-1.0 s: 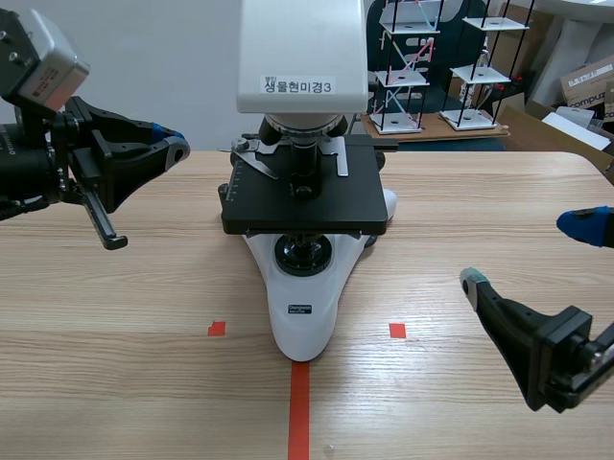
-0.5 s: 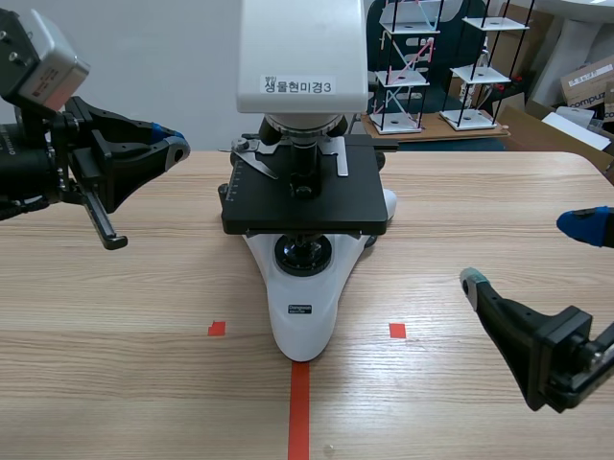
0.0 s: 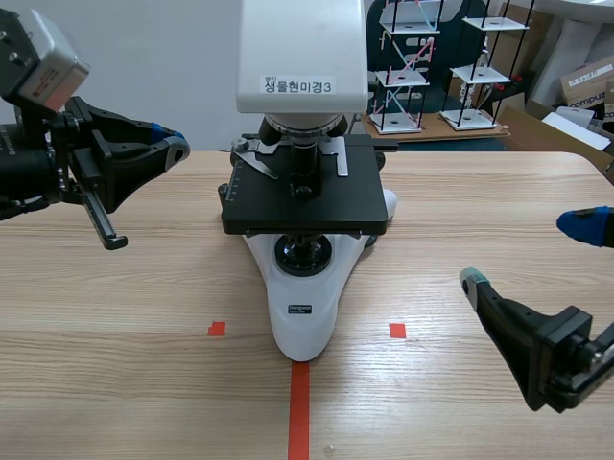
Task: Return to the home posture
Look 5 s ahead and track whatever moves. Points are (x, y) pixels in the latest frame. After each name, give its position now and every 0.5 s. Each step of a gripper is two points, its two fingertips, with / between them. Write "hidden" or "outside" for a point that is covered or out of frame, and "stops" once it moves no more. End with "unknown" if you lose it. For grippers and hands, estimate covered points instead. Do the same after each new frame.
robot's left gripper: (182, 139)/(182, 139) (117, 157)/(134, 177) outside outside/(1, 292) outside/(2, 286) outside/(35, 306) stops

